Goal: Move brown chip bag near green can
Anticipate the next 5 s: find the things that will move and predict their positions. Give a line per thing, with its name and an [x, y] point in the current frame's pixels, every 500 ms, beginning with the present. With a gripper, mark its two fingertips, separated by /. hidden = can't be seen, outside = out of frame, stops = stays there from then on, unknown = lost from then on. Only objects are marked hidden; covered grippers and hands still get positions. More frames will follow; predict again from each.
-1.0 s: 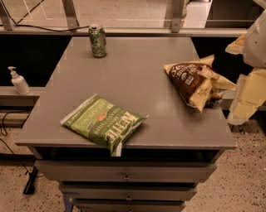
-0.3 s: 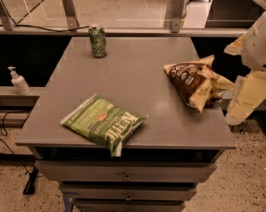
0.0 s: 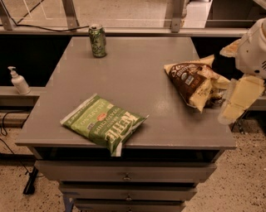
brown chip bag: [198, 83] [197, 82] [195, 81] [193, 78] [192, 75] [190, 72] [189, 71] [188, 73] [171, 70] [154, 59] [144, 53]
robot gripper: [222, 122]/[220, 53] [207, 122]/[204, 60] [194, 121]/[197, 63] [190, 110]/[192, 67] [186, 99]/[188, 71] [185, 85]/[186, 70] [190, 68]/[190, 56] [188, 71]/[188, 60] [173, 71]/[174, 59] [158, 57]/[158, 46] [148, 50]/[147, 40]

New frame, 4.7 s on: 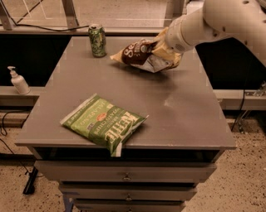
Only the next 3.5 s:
brown chip bag: [149, 55] [141, 52] [134, 50] [127, 51] [122, 51] [117, 52] [115, 53] [115, 53]
green can: [98, 41] [98, 41] [98, 41] [98, 41] [96, 40] [92, 40] stops
robot gripper: [153, 52]/[153, 42] [146, 49]/[145, 39] [139, 46]/[137, 36] [133, 46]/[131, 37] [128, 47]/[126, 37] [124, 49]/[122, 35] [122, 62]/[125, 23] [139, 60]/[145, 13]

